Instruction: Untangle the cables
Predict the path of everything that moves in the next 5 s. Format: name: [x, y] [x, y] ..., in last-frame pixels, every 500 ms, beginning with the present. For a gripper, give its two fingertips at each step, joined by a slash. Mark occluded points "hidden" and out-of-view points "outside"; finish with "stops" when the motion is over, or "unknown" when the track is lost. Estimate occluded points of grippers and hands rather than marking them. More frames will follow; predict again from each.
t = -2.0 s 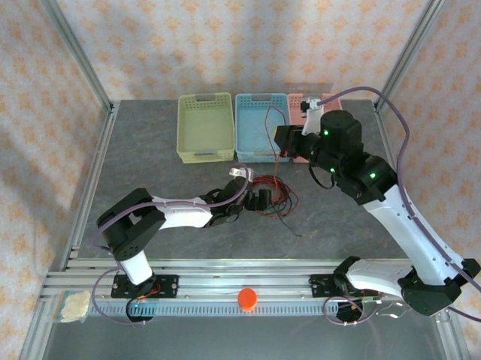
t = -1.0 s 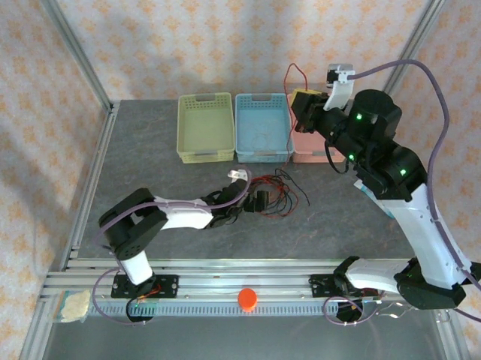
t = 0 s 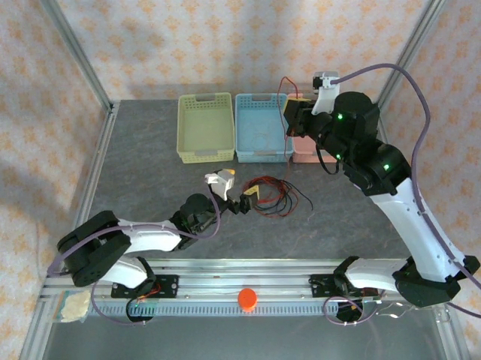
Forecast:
thin red cable: [286, 128] [285, 130] [285, 130] [285, 130] [286, 130] [286, 129] [294, 125] [305, 120] [314, 117] [315, 119] [316, 128]
robot's left gripper: [235, 172]/[257, 186] [251, 180]/[266, 200] [275, 171]/[285, 190] [281, 175]/[287, 189] [283, 179]/[287, 188] [285, 182]/[286, 183] [280, 189]/[280, 189] [265, 175]/[279, 194] [244, 166]/[267, 176] [251, 141]/[276, 146] [259, 140]/[283, 144]
robot's right gripper: [287, 101]/[288, 101] [285, 103]/[285, 103] [284, 103]/[284, 103] [284, 103]/[284, 103] [285, 103]/[286, 103] [286, 103]/[286, 103] [295, 91]/[295, 91] [304, 86]/[304, 86] [316, 86]/[317, 86] [322, 81]/[322, 81] [312, 103]/[312, 103]

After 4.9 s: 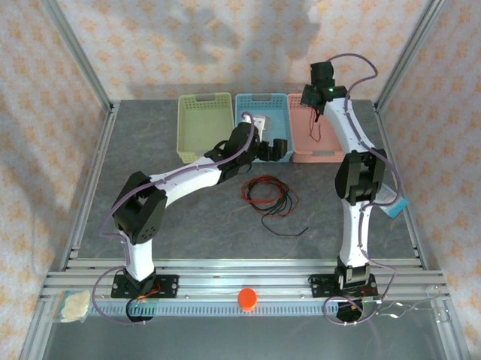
robot's left gripper: [260, 138]/[284, 142] [262, 152]/[286, 157] [253, 145]/[278, 149] [237, 172]/[258, 174] [227, 195]/[244, 193] [213, 192]/[227, 186] [212, 192]/[225, 185] [212, 191]/[224, 185] [212, 191]/[224, 185] [218, 185]/[234, 181] [234, 179]/[255, 177]
robot's right gripper: [314, 98]/[314, 98] [310, 119]/[314, 121] [314, 109]/[324, 113] [303, 132]/[313, 134] [274, 177]/[281, 177] [251, 200]/[260, 195] [246, 202]/[256, 194] [251, 203]/[256, 199] [251, 197]/[251, 197] [253, 180]/[253, 180] [255, 158]/[255, 158]

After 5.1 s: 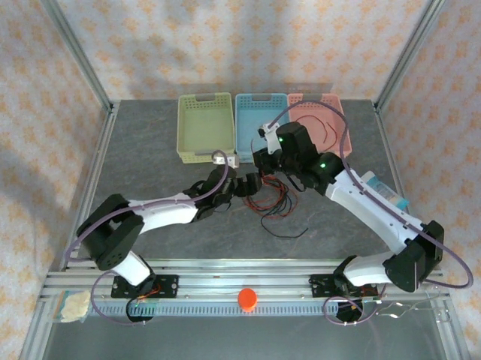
thin red cable: [265, 184] [265, 175] [268, 164] [273, 152] [270, 156] [268, 161] [265, 161] [260, 158] [256, 152] stops
robot's left gripper: [237, 178]/[258, 177] [244, 181]/[267, 182] [239, 188]/[260, 189] [233, 194]/[255, 195] [234, 175]/[258, 180] [265, 150]/[283, 157] [277, 152]/[277, 152] [260, 136]/[260, 136] [253, 125]/[253, 125] stops
robot's right gripper: [255, 156]/[255, 156] [258, 139]/[258, 139] [269, 117]/[269, 117] [286, 102]/[286, 102] [280, 106]/[280, 106] [271, 113]/[271, 113] [276, 112]/[276, 112] [304, 118]/[328, 124] [281, 166]/[302, 166] [264, 173]/[281, 168] [259, 170]/[272, 166]

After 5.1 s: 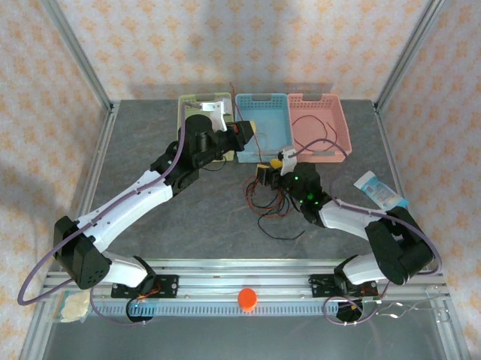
thin red cable: [256, 151] [256, 151] [258, 152] [268, 160] [283, 144] [298, 128] [310, 116] [312, 121] [313, 126] stops
robot's left gripper: [253, 123]/[253, 123] [253, 123]/[253, 123] [252, 124]/[252, 124] [235, 130]/[251, 128] [215, 165]/[234, 165] [228, 168]/[248, 170] [245, 141]/[267, 142] [261, 134]/[283, 137] [261, 135]/[284, 138] [258, 140]/[280, 143] [239, 159]/[258, 161]
robot's right gripper: [259, 166]/[271, 162] [256, 159]/[263, 155] [259, 157]/[259, 157] [268, 150]/[268, 150] [281, 138]/[281, 138] [300, 117]/[300, 117] [328, 116]/[328, 116] [325, 119]/[325, 119] [329, 126]/[332, 127] [332, 123]/[340, 126] [300, 137]/[307, 138]

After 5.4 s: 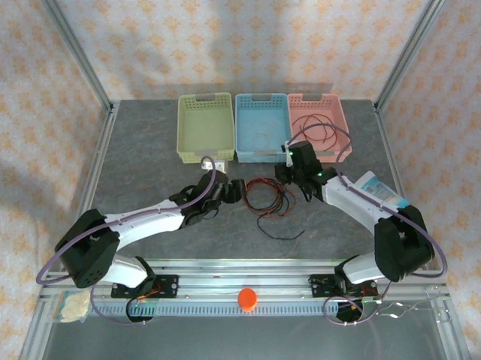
thin red cable: [264, 196] [264, 196] [264, 196] [262, 194] [259, 191] [257, 189] [258, 187] [259, 186] [259, 179] [260, 169] [260, 155]
robot's left gripper: [225, 183]/[242, 183] [224, 191]/[238, 188] [218, 190]/[229, 185] [218, 190]/[230, 185] [220, 188]/[232, 184] [223, 185]/[236, 183] [240, 170]/[253, 173] [244, 171]/[250, 173] [247, 165]/[247, 165] [246, 151]/[247, 151] [248, 135]/[248, 135]
robot's right gripper: [279, 169]/[286, 168] [264, 181]/[271, 177] [254, 182]/[266, 172] [251, 182]/[260, 174] [255, 176]/[255, 176] [261, 172]/[261, 172] [263, 170]/[263, 170] [264, 169]/[264, 169] [267, 169]/[276, 162] [275, 167]/[293, 157] [264, 172]/[278, 163]

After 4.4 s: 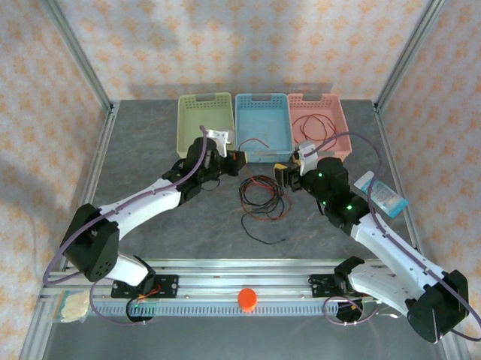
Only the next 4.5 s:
thin red cable: [260, 173] [260, 155] [260, 154] [261, 152] [277, 161] [290, 150] [302, 133] [310, 125] [312, 130] [313, 133]
robot's left gripper: [246, 155]/[246, 155] [248, 136]/[248, 136] [248, 135]/[248, 135] [249, 134]/[249, 134] [237, 142]/[250, 140] [228, 136]/[243, 136] [249, 119]/[263, 119] [263, 118]/[277, 118] [272, 121]/[286, 121] [275, 131]/[291, 132]
robot's right gripper: [277, 165]/[294, 157] [266, 173]/[281, 163] [256, 173]/[267, 164] [260, 170]/[261, 169] [272, 161]/[272, 161] [289, 130]/[289, 130] [311, 113]/[311, 113] [319, 101]/[319, 101] [319, 107]/[320, 107] [309, 124]/[315, 124]

